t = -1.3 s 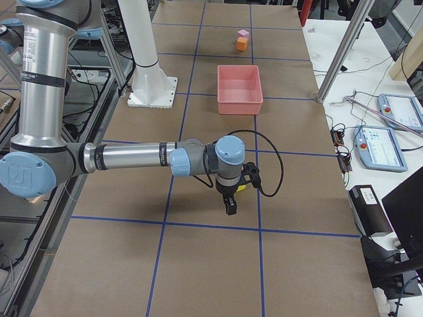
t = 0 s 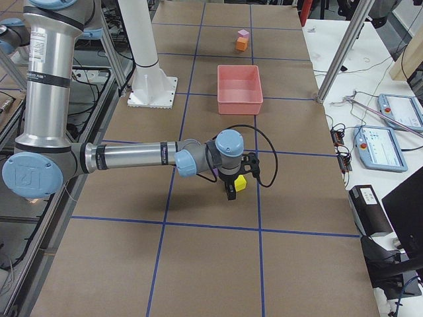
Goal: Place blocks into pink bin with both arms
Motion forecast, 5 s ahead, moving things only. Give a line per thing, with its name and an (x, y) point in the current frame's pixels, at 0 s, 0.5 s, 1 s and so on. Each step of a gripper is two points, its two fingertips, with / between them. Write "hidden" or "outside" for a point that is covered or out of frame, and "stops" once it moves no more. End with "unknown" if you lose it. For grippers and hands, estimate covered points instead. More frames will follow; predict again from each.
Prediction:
purple block: (220, 168) (220, 168) (220, 168) (220, 166) (222, 160) (223, 155) (228, 116) (231, 84) (229, 89) (226, 94) (226, 96)
robot's left gripper: outside outside outside outside outside outside (233, 1)/(233, 5) (236, 5)/(236, 10) (241, 16)/(244, 21) (242, 26)/(247, 32) (242, 29)/(248, 35)
robot's right gripper: (226, 177)/(230, 197) (225, 156)/(224, 174) (222, 153)/(218, 169) (221, 157)/(218, 173) (222, 160)/(219, 175) (225, 146)/(222, 156) (236, 96)/(233, 105) (233, 80)/(230, 87) (229, 84)/(226, 91) (229, 82)/(225, 92) (233, 78)/(229, 90)

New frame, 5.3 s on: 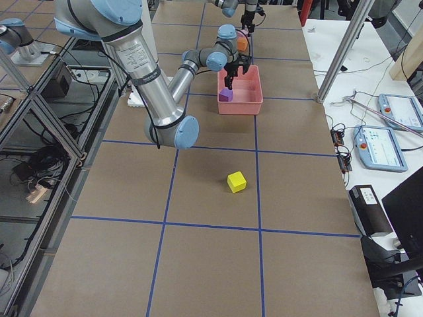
yellow block: (237, 182) (237, 182) (237, 182) (237, 182) (237, 182) (237, 182) (237, 182) (236, 182) (236, 182) (235, 182) (238, 172)
pink block: (243, 36) (247, 32) (250, 28) (250, 35) (246, 48) (242, 61) (237, 73) (236, 78) (235, 81) (236, 85) (236, 85)
robot's left gripper: (242, 31)/(248, 37) (243, 34)/(247, 38) (246, 29)/(251, 32) (253, 26)/(258, 30) (244, 49)/(249, 53) (238, 64)/(243, 69) (238, 74)/(242, 79) (237, 76)/(241, 81) stops
robot's right gripper: (238, 78)/(232, 90) (247, 90)/(241, 104) (249, 116)/(246, 129) (250, 143)/(251, 157) (251, 160)/(254, 174) (249, 166)/(253, 181) (242, 163)/(247, 178) (240, 165)/(247, 180) (237, 170)/(246, 184) (238, 170)/(247, 184) (233, 176)/(242, 191)

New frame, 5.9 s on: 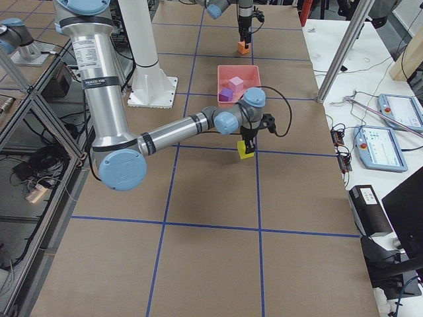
yellow block: (245, 149) (241, 124) (238, 98) (239, 91) (244, 96) (249, 102) (250, 103) (250, 103) hidden hidden hidden
robot's left gripper: (242, 42)/(246, 49) (236, 28)/(237, 36) (234, 30)/(236, 37) (239, 36)/(242, 44) (241, 40)/(245, 47) (242, 43)/(246, 50) (243, 45)/(247, 49) (248, 46)/(255, 49) (239, 69)/(246, 73) (236, 90)/(242, 95) (232, 95)/(238, 100)
robot's right gripper: (244, 143)/(247, 153) (247, 91)/(247, 100) (236, 82)/(236, 90) (236, 85)/(236, 92) (237, 80)/(236, 92) (242, 77)/(241, 90) (244, 86)/(243, 99) (241, 103)/(241, 117) (241, 118)/(243, 131) (242, 121)/(244, 135) (243, 122)/(245, 136)

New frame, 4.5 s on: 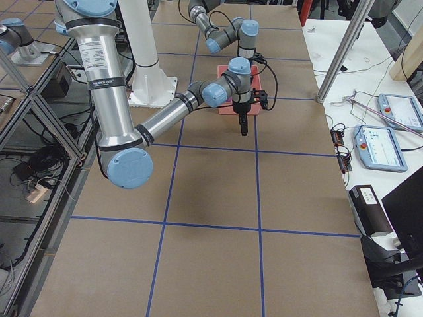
robot's left gripper: (236, 89)/(242, 94) (233, 95)/(239, 100) (230, 96)/(236, 102) (230, 92)/(239, 100) (236, 63)/(244, 69) (236, 24)/(239, 30) outside/(239, 7) outside outside outside outside
robot's right gripper: (242, 121)/(244, 135) (243, 122)/(245, 136) (243, 121)/(245, 135) (244, 121)/(246, 135) (249, 125)/(252, 140) (256, 141)/(260, 158) (250, 154)/(254, 173) (246, 162)/(248, 182) (241, 168)/(243, 188) stops

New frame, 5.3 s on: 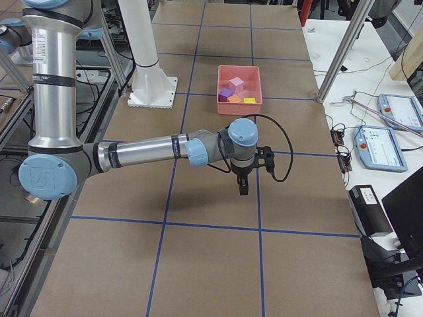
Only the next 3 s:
robot's right gripper: (240, 171)/(243, 192) (237, 167)/(240, 188) (232, 171)/(235, 192) (231, 171)/(233, 193) (232, 172)/(234, 193) (235, 174)/(238, 195) (234, 175)/(237, 196)

